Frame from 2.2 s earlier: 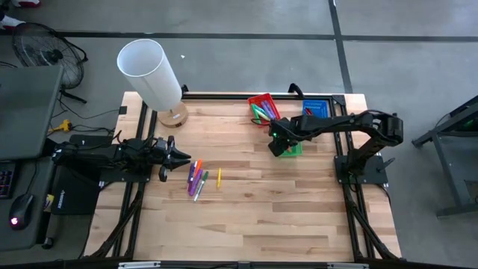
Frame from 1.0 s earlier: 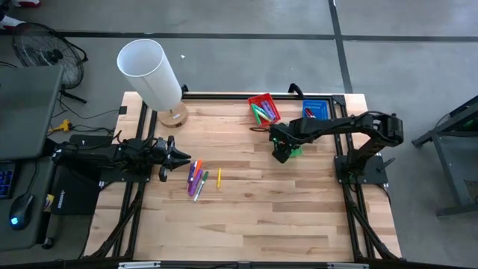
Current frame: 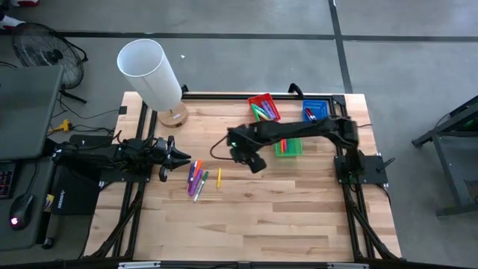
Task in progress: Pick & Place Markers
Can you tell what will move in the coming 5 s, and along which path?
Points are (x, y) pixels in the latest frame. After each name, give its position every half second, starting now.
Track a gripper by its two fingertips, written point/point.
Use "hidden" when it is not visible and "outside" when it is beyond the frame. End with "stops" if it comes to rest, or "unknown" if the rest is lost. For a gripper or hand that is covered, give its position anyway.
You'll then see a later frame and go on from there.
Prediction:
robot's right gripper: (246, 158)/(241, 149) (228, 161)/(220, 154) (222, 173)/(214, 168) (221, 179)/(212, 176) (229, 182)/(221, 179) (232, 186)/(225, 180) (233, 186)/(228, 183) (231, 185)/(230, 184) (238, 182)/(237, 181) (245, 172)/(245, 171) (258, 168)/(258, 166)

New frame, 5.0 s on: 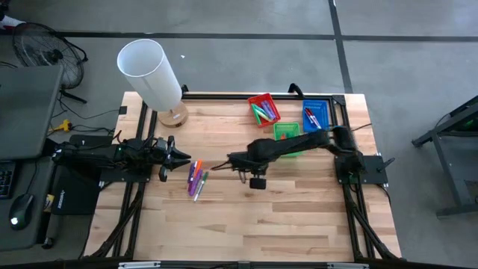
robot's left gripper: (191, 158)/(190, 162) (191, 158)/(190, 162) (191, 158)/(190, 162) (191, 158)/(190, 162) (191, 158)/(190, 162) (191, 158)/(190, 162) (191, 158)/(190, 162) (190, 155)/(190, 158) (190, 155)/(190, 158) (190, 149)/(190, 151) (187, 154)/(189, 156)
robot's right gripper: (258, 168)/(258, 166) (281, 148)/(282, 147) (287, 139)/(289, 138) (288, 138)/(291, 136) (284, 141)/(290, 135) (286, 144)/(291, 138) (280, 152)/(284, 144) stops

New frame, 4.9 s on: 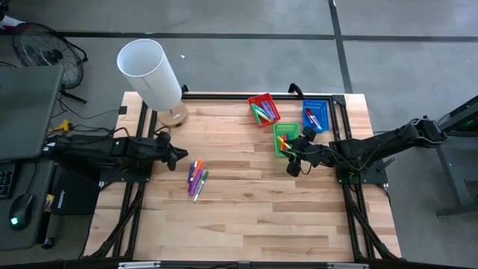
thick purple marker: (196, 182) (196, 182) (196, 182) (196, 182) (196, 182) (196, 182) (196, 182) (196, 182) (197, 183) (201, 186) (207, 188)
white marker with green cap: (201, 186) (201, 186) (201, 186) (201, 186) (201, 186) (201, 186) (201, 186) (201, 186) (202, 186) (205, 188) (211, 192)
robot's left gripper: (187, 152)/(188, 153) (188, 160)/(190, 163) (185, 165)/(192, 170) (185, 165)/(192, 170) (185, 166)/(193, 170) (182, 166)/(190, 171) (178, 169)/(184, 176) (176, 174)/(181, 182) (179, 175)/(181, 179) (179, 176)/(179, 177) (185, 173)/(185, 174)

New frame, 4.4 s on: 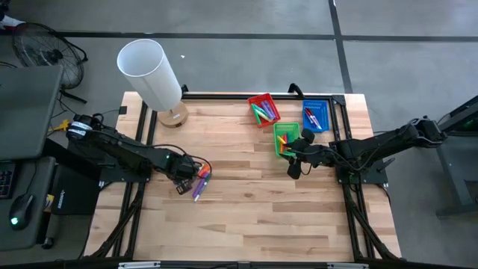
thin dark purple marker: hidden hidden (217, 162) (227, 159) (232, 160) (234, 167) (243, 186) (243, 187) (243, 187) (243, 187) hidden
thick purple marker: (200, 185) (206, 188) (211, 190) (214, 191) (213, 191) (207, 190) stops
white marker with green cap: (203, 187) (210, 191) (217, 196) (223, 201) (226, 204) (228, 206) (227, 205) (225, 203) stops
robot's left gripper: (179, 176)/(179, 177) (182, 175)/(182, 176) (201, 165)/(201, 166) (226, 160)/(226, 161) (231, 161)/(232, 162) (232, 162)/(232, 162) (232, 162)/(232, 162) (225, 160)/(225, 160) (214, 157)/(214, 158) (207, 153)/(207, 153) (205, 153)/(205, 153)
robot's right gripper: (279, 154)/(282, 146) (278, 154)/(282, 146) (270, 158)/(273, 150) (251, 163)/(253, 154) (245, 165)/(246, 155) (233, 170)/(233, 160) (232, 167)/(232, 157) (235, 169)/(235, 160) (239, 172)/(239, 163) (242, 184)/(242, 176) (239, 190)/(241, 182)

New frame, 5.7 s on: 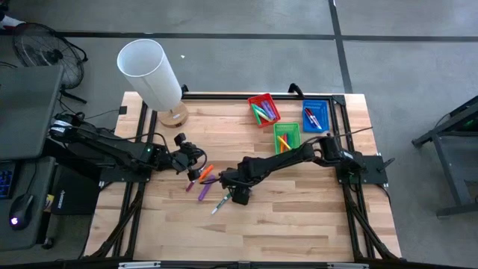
robot's left gripper: (205, 153)/(205, 153) (205, 154)/(205, 154) (205, 154)/(205, 154) (205, 155)/(205, 155) (204, 155)/(204, 156) (203, 156)/(203, 156) (203, 156)/(203, 156) (204, 157)/(204, 157) (204, 158)/(204, 158) (203, 158)/(204, 158) (196, 161)/(196, 161)
robot's right gripper: (240, 189)/(243, 181) (243, 190)/(245, 186) (245, 189)/(245, 188) (253, 173)/(253, 171) (269, 147)/(269, 146) (277, 132)/(277, 131) (289, 136)/(290, 136) (285, 142)/(287, 140) (283, 143)/(287, 139) (282, 138)/(287, 133) (273, 140)/(278, 134)

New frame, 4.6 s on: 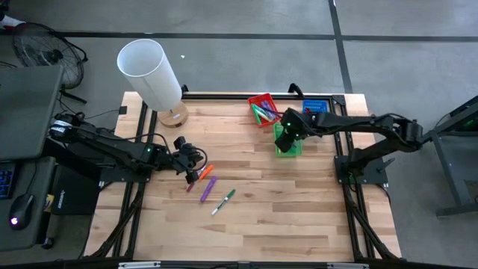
robot's left gripper: (203, 158)/(203, 158) (196, 164)/(196, 164) (196, 168)/(196, 169) (196, 166)/(199, 171) (196, 167)/(199, 171) (195, 166)/(199, 170) (196, 167)/(199, 172) stops
robot's right gripper: (281, 137)/(286, 132) (272, 141)/(276, 135) (268, 144)/(273, 138) (267, 147)/(271, 141) (267, 148)/(271, 141) (267, 150)/(270, 143) (267, 150)/(270, 143) (267, 154)/(270, 147) stops

